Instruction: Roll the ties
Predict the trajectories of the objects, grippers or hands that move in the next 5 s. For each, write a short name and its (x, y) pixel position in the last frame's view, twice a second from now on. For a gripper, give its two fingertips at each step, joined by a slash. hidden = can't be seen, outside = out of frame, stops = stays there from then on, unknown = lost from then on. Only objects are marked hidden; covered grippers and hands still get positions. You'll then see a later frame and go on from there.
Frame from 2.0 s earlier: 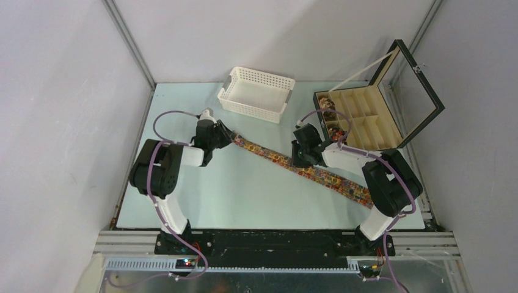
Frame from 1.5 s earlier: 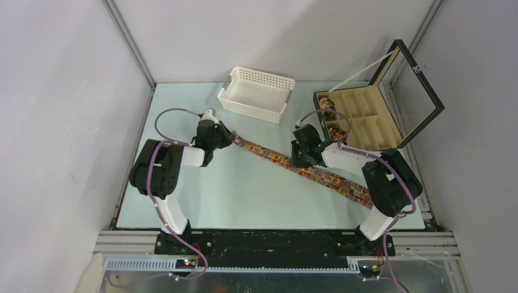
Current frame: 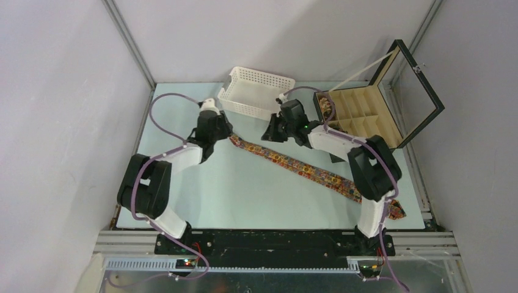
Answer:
robot's left gripper: (224, 128)/(231, 126) (225, 127)/(225, 127) (226, 132)/(226, 132) (230, 134)/(230, 134) (231, 136)/(231, 136) (231, 134)/(231, 134) (235, 135)/(235, 135) (236, 136)/(236, 136) (237, 136)/(237, 136) (240, 138)/(240, 138) (241, 139)/(241, 139)
robot's right gripper: (262, 138)/(262, 138) (241, 139)/(241, 139) (240, 139)/(240, 139) (241, 141)/(241, 141) (241, 141)/(241, 141) (240, 140)/(240, 140) (238, 140)/(238, 140) (239, 140)/(239, 140) (248, 141)/(248, 141) stops

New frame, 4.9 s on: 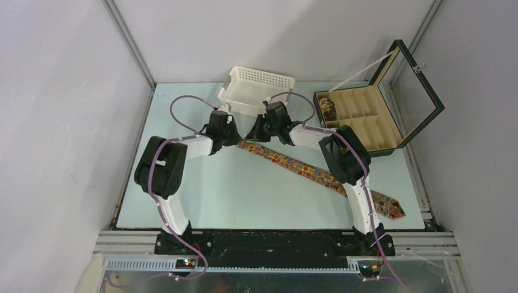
robot's left gripper: (241, 139)/(241, 139) (241, 139)/(241, 139) (241, 139)/(241, 139) (237, 139)/(241, 138) (229, 141)/(233, 140) (232, 142)/(236, 140) (235, 140)/(238, 139) (238, 139)/(238, 139) (239, 139)/(239, 139) (241, 138)/(241, 138) (245, 137)/(245, 137)

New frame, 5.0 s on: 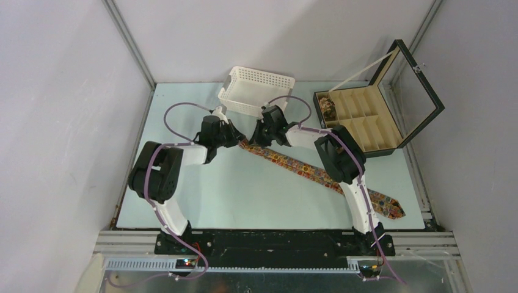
robot's left gripper: (245, 137)/(245, 137) (246, 136)/(246, 136) (231, 125)/(231, 125) (224, 131)/(224, 131) (225, 133)/(225, 133) (232, 136)/(232, 136) (239, 136)/(239, 136) stops

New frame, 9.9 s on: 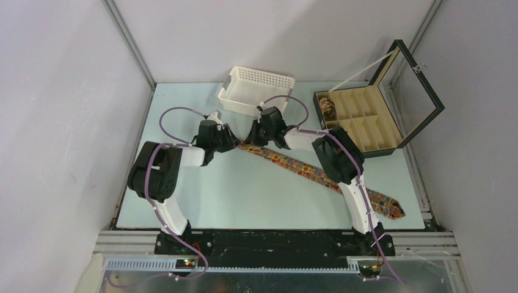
robot's left gripper: (234, 143)/(240, 142) (237, 142)/(239, 141) (240, 141)/(240, 141) (240, 141)/(240, 141) (240, 143)/(240, 143) (243, 141)/(243, 141) (245, 142)/(245, 142) (245, 143)/(245, 143) (246, 144)/(246, 144) (250, 145)/(250, 145) (253, 147)/(253, 147)
robot's right gripper: (244, 143)/(244, 143) (244, 143)/(244, 143) (245, 144)/(245, 144) (248, 136)/(249, 136) (254, 143)/(255, 143) (257, 143)/(258, 143) (265, 140)/(266, 141) (267, 142)/(267, 142) (269, 141)/(270, 141) (276, 134)/(277, 134) (283, 128)/(284, 129)

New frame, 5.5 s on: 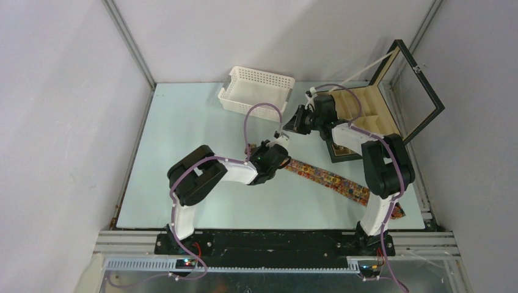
robot's left gripper: (256, 149)/(256, 149) (259, 152)/(259, 152) (260, 152)/(260, 152) (260, 152)/(260, 152) (260, 153)/(260, 153) (260, 153)/(260, 153) (261, 153)/(261, 153) (260, 151)/(261, 153) (259, 150)/(263, 153) (255, 147)/(260, 149) (241, 145)/(246, 144)
robot's right gripper: (284, 128)/(285, 128) (277, 127)/(279, 127) (259, 130)/(261, 131) (253, 136)/(258, 138) (250, 142)/(255, 143) (251, 145)/(255, 145) stops

